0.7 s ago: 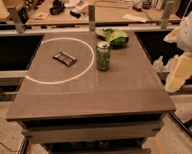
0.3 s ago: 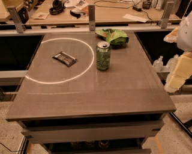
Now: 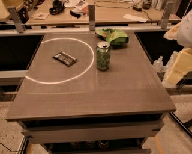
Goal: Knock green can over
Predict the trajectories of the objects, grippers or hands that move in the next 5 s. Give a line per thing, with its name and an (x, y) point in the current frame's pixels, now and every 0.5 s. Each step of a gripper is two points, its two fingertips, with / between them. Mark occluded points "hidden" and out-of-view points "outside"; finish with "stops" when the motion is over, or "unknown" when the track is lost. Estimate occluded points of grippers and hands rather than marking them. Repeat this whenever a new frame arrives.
robot gripper: (164, 36)/(166, 85) (163, 31)/(159, 74) (161, 31)/(157, 71) (160, 33)/(156, 72) (158, 35)/(155, 74) (155, 38)/(147, 71) (149, 40)/(140, 69) (139, 43)/(133, 70) (127, 44)/(125, 71) (116, 45)/(118, 71) (109, 45)/(113, 72)

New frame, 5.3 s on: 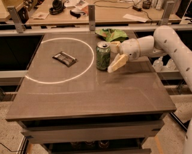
green soda can: (103, 56) (103, 57) (106, 54) (109, 43) (112, 35) (114, 37) (116, 47) (118, 56) (119, 63) (118, 63) (116, 62)
robot gripper: (104, 45)/(109, 70) (102, 49)/(102, 64) (104, 46)/(102, 59) (106, 35)/(105, 52) (107, 27)/(109, 48) (105, 31)/(113, 50) (107, 42)/(118, 58) (109, 53)/(120, 66) (109, 60)/(122, 71) (109, 59)/(122, 71) (107, 58)/(121, 69)

